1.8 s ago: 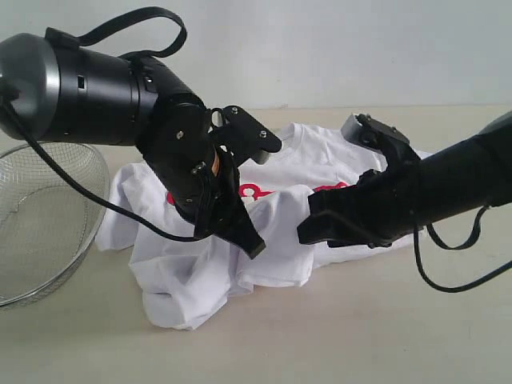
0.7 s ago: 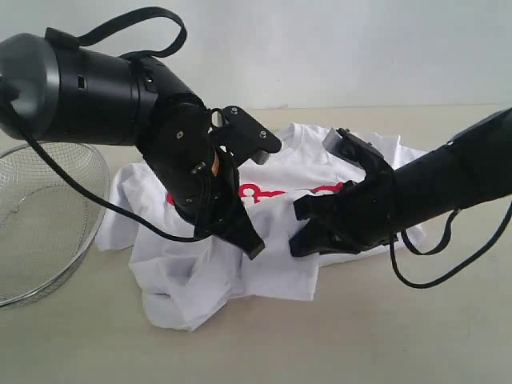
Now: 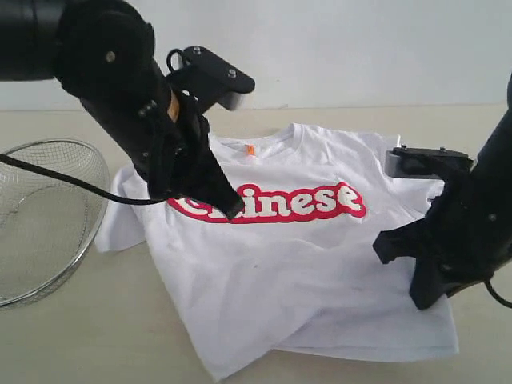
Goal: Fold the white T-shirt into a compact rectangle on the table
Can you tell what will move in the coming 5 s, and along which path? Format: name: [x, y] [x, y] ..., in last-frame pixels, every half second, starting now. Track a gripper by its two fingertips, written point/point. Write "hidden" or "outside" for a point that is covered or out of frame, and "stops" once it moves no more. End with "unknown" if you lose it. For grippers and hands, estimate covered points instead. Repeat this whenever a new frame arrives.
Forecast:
white T-shirt: [293, 238] [298, 243] [304, 249] [307, 251] [307, 251] [307, 251] [307, 251] [306, 251] [302, 249] stops
robot's left gripper: [200, 195]/[203, 198] [186, 201]/[189, 203] [181, 219]/[184, 222] [188, 213]/[191, 215] [192, 183]/[194, 185] [166, 137]/[169, 139] [170, 168]/[172, 170] [170, 173]/[172, 175] [160, 160]/[162, 161] [216, 143]/[219, 143] [259, 214]/[261, 215]
robot's right gripper: [416, 302]/[417, 302] [492, 376]/[493, 376] outside [467, 271]/[468, 271] [409, 243]/[409, 243] [376, 240]/[376, 240] [374, 237]/[374, 237] [372, 236]/[372, 236] [370, 230]/[370, 230] [406, 168]/[406, 168] [419, 150]/[419, 150]

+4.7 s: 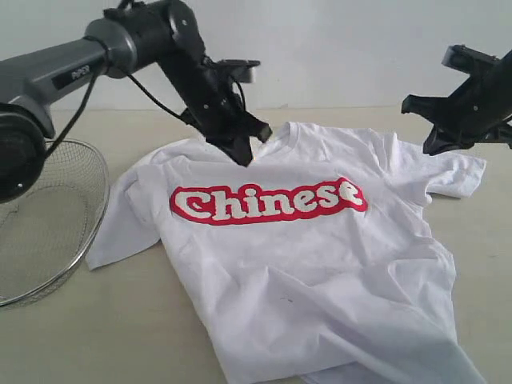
robot's left gripper: [249, 163]/[251, 164] [256, 225]/[259, 226] [232, 265]/[234, 266] [219, 271]/[222, 272] [244, 252]/[247, 253] [244, 317]/[247, 319] [269, 336]/[273, 338] [270, 335]/[273, 337] [271, 331]/[274, 334] [271, 330]/[274, 333] [262, 328]/[265, 330]
robot's right gripper: [423, 151]/[423, 151] [417, 166]/[417, 166] [420, 164]/[420, 164] [427, 127]/[427, 127] [422, 175]/[422, 175] [366, 346]/[367, 346] outside outside outside outside outside

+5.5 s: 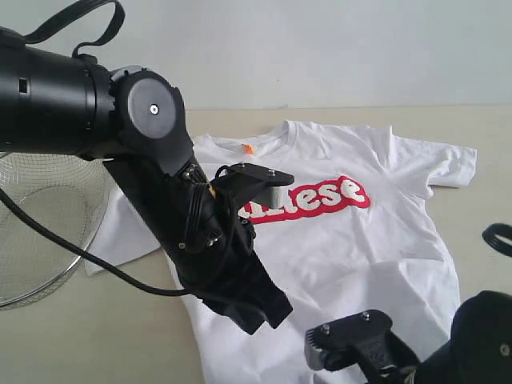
robot's left gripper: [258, 327]/[261, 329] [254, 326]/[257, 328] [247, 315]/[250, 317] [236, 317]/[239, 319] [203, 306]/[206, 308] [191, 282]/[193, 284] [203, 264]/[205, 266] [183, 239]/[185, 241] [218, 201]/[221, 202] [206, 231]/[209, 232] [195, 249]/[197, 250]
robot's right gripper: outside outside outside outside [319, 375]/[320, 375] [336, 254]/[336, 254] [415, 235]/[415, 235] [415, 274]/[415, 274] [418, 294]/[418, 294] [439, 287]/[440, 287] [456, 270]/[456, 270]

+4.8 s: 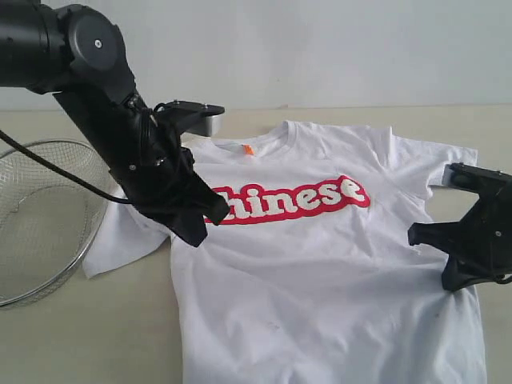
robot's left gripper: [201, 242]/[203, 243] [182, 251]/[185, 252] [152, 339]/[155, 341] [209, 303]/[212, 305] [209, 306]/[212, 308] [207, 290]/[210, 291] [203, 284]/[206, 285] [201, 249]/[203, 250] [208, 226]/[211, 227] [208, 218]/[211, 219] [196, 320]/[199, 322]
robot's right gripper: [448, 288]/[448, 288] [433, 248]/[433, 248] outside outside outside outside outside outside outside outside outside

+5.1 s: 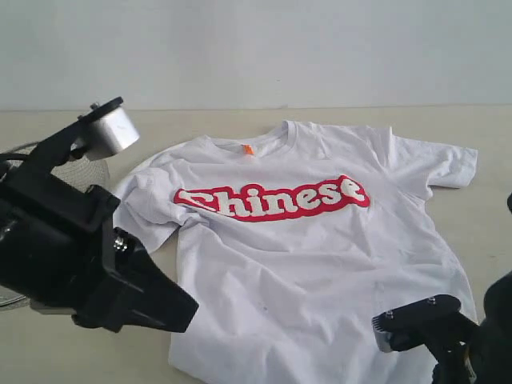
robot's left gripper: [195, 316]/[197, 318] [181, 320]/[184, 323] [168, 323]/[170, 325] [164, 311]/[167, 313] [163, 310]/[166, 313] [164, 310]/[167, 312] [164, 309]/[167, 312] [164, 309]/[167, 311] [164, 309]/[167, 311] [167, 301]/[170, 303] [190, 306]/[192, 308]

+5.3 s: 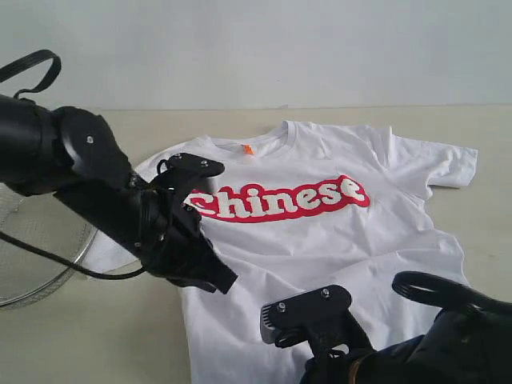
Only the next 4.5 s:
robot's left gripper: [215, 286]/[218, 288] [208, 302]/[210, 304] [209, 275]/[211, 277] [209, 268]/[211, 269] [181, 235]/[183, 236] [191, 231]/[193, 232] [215, 202]/[217, 203] [198, 219]/[201, 220] [145, 355]/[149, 356] [177, 348]/[209, 354]
robot's right gripper: outside outside outside outside outside outside outside outside [344, 364]/[344, 364] [346, 366]/[346, 366]

